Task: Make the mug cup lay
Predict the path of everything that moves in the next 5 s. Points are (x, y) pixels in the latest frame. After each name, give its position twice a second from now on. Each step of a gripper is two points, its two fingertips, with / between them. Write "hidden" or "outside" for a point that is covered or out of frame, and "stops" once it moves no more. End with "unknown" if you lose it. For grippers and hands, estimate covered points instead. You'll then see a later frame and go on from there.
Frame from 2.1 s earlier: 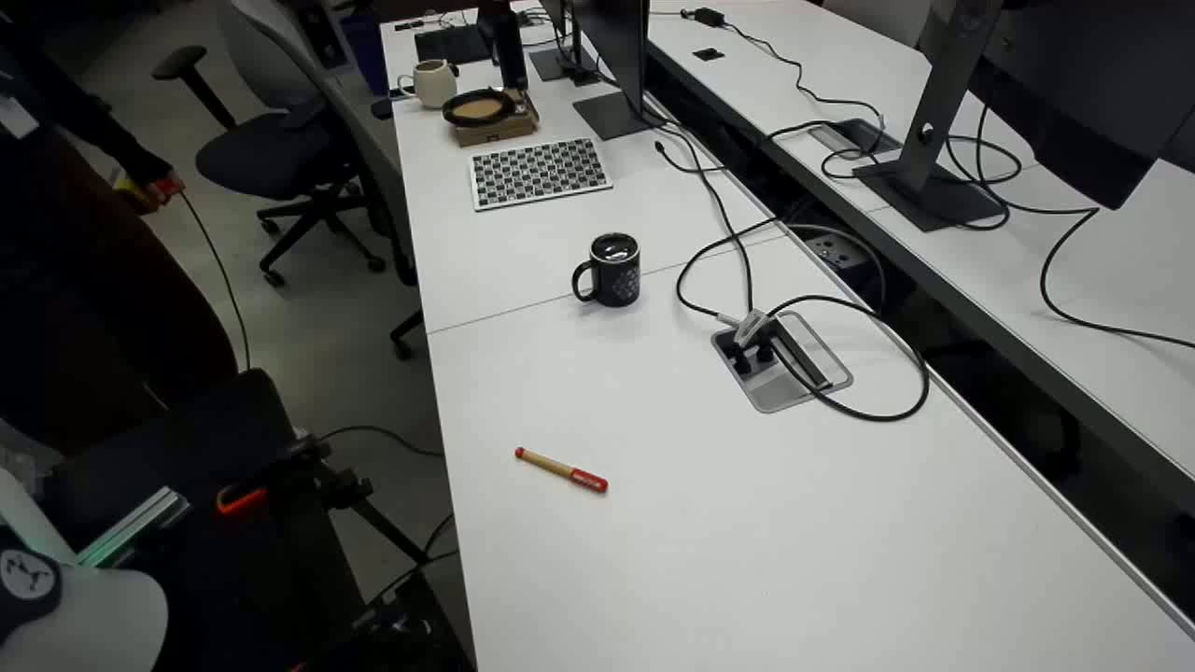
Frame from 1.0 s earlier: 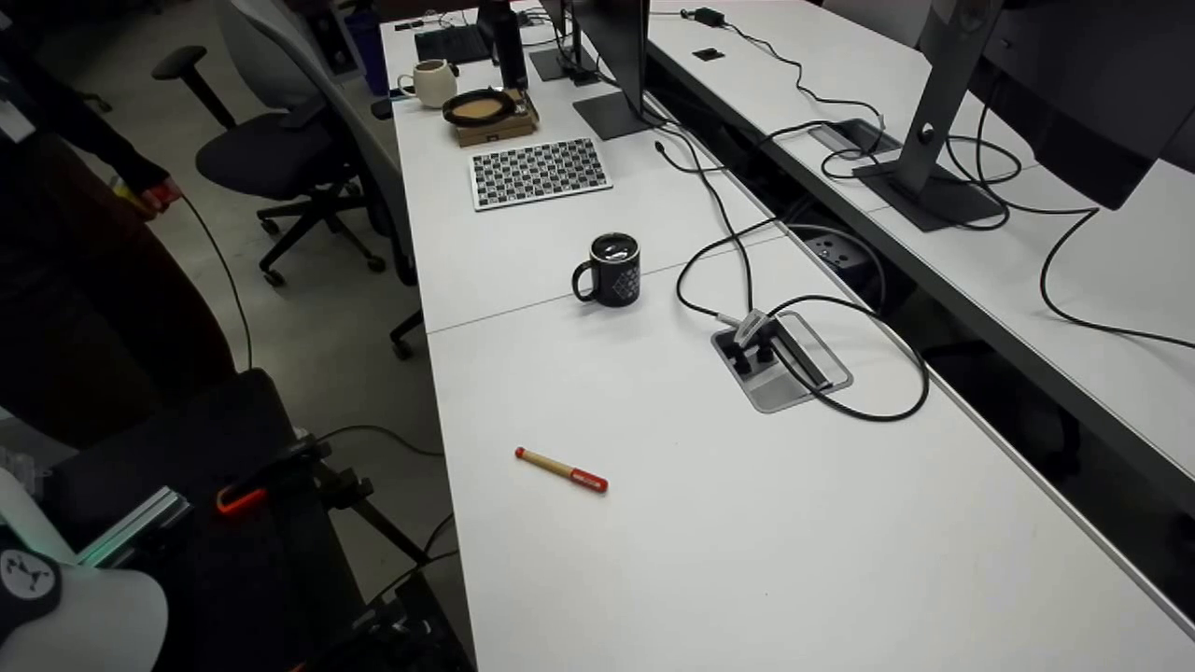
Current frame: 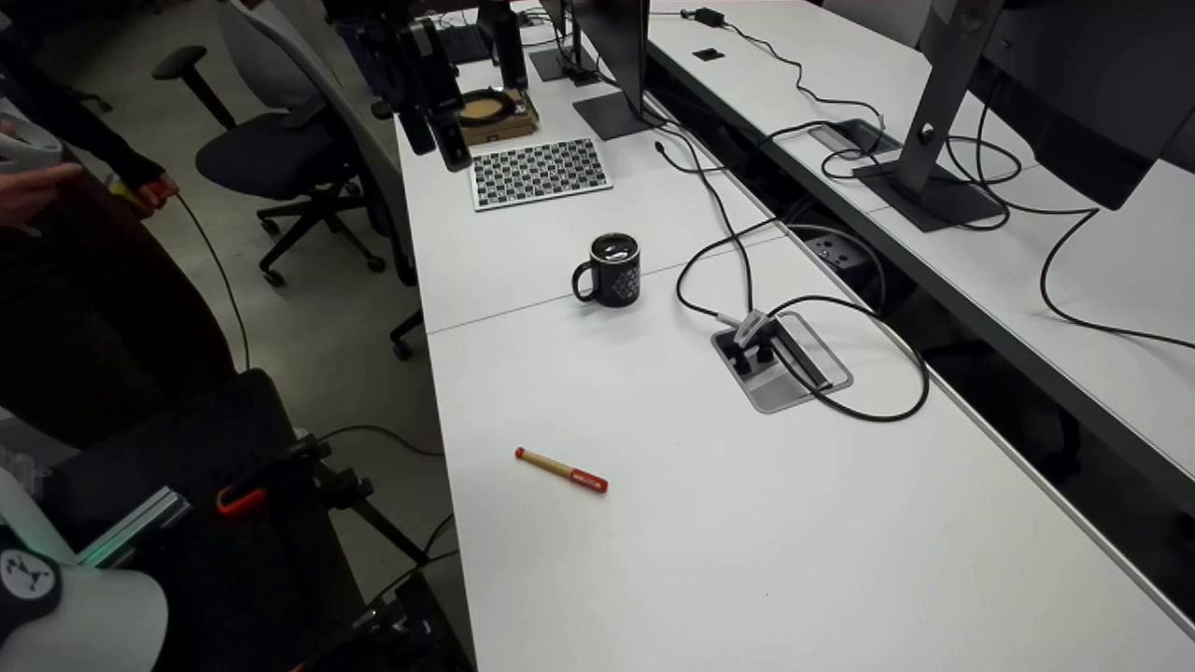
gripper: (466, 166)/(433, 152) (475, 178)/(441, 162) (476, 205)/(440, 187) (506, 230)/(467, 212) (565, 224)/(526, 208) (566, 226)/(527, 211) (583, 244)/(548, 216) (584, 266)/(553, 234) (588, 261)/(554, 232) (606, 269)/(568, 244) (609, 279)/(571, 254)

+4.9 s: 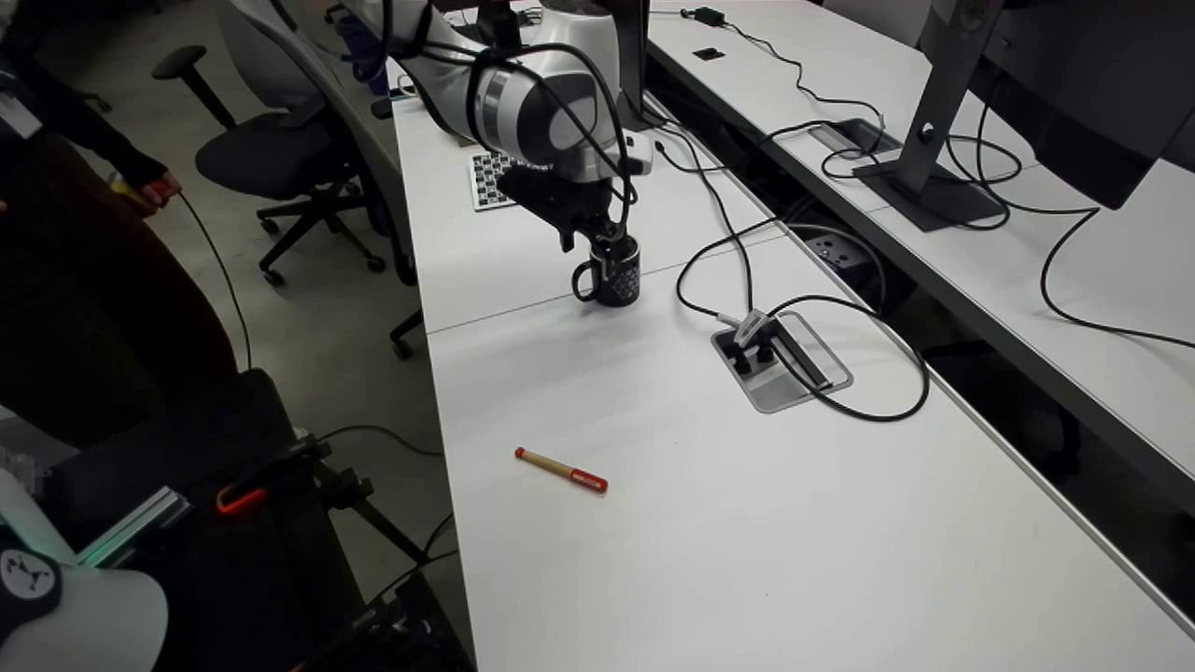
black patterned mug: (609, 271) (609, 271) (609, 270) (609, 267) (607, 266) (604, 264) (600, 259) (597, 252) (589, 247) stops
gripper: (609, 276)/(571, 252) (609, 285)/(572, 260) (601, 283)/(578, 267) (593, 276)/(586, 271) (590, 275)/(584, 269) (588, 272)/(582, 264) (585, 274)/(580, 265) (579, 273)/(575, 263) (577, 271)/(574, 261) (555, 265)/(554, 254) (565, 266)/(565, 256)

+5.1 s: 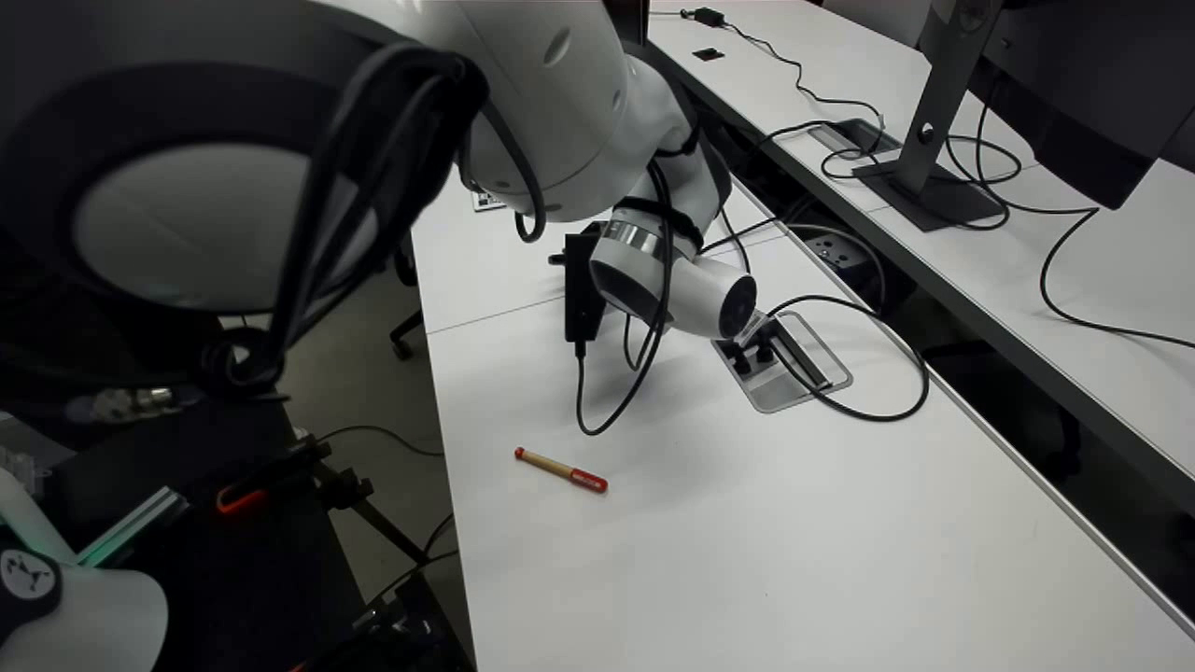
black patterned mug: (583, 245) hidden hidden hidden hidden (602, 257) (604, 258) (604, 261) (602, 270) (601, 282) (602, 286)
gripper: (565, 267)/(565, 256) (560, 262)/(562, 252) (571, 264)/(574, 254) (580, 266)/(582, 256) (586, 269)/(587, 260) (588, 269)/(587, 260) (590, 282)/(588, 272) (590, 283)/(589, 273) (591, 293)/(589, 277) (597, 312)/(591, 268) (601, 318)/(595, 270)

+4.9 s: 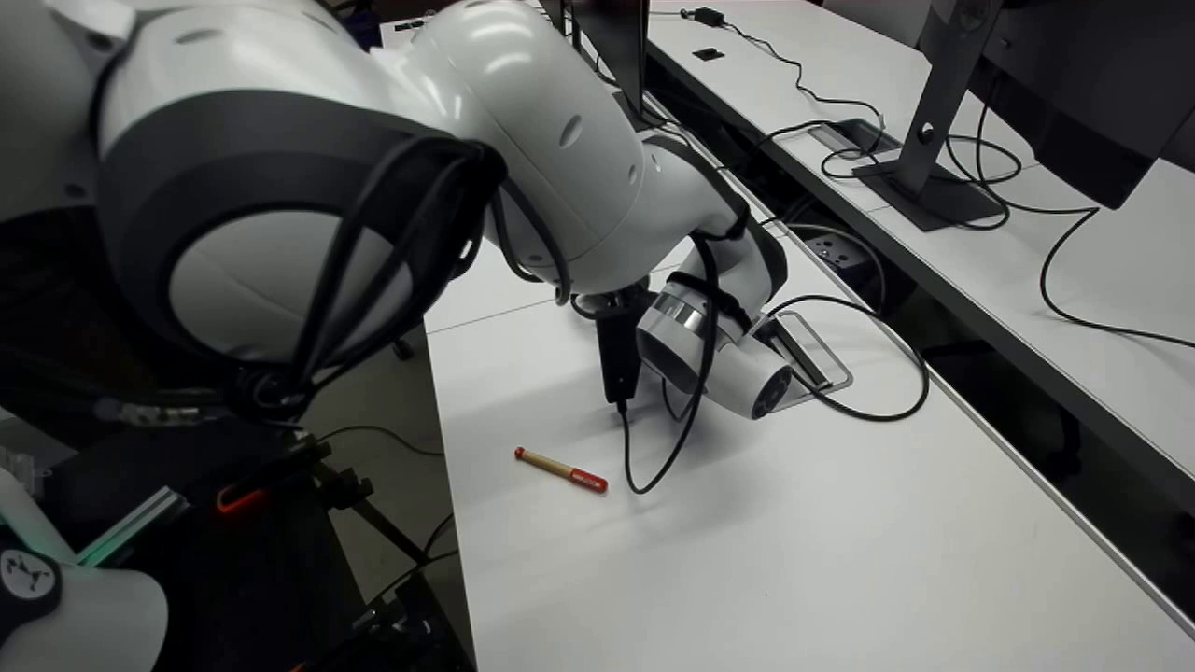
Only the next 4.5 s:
gripper: (600, 317)/(594, 269) (615, 324)/(609, 276) (633, 325)/(625, 275) (646, 319)/(636, 268) (664, 299)/(650, 247) (680, 265)/(655, 213) (705, 235)/(666, 188) (717, 208)/(668, 170) (704, 190)/(651, 156) (660, 176)/(613, 133)

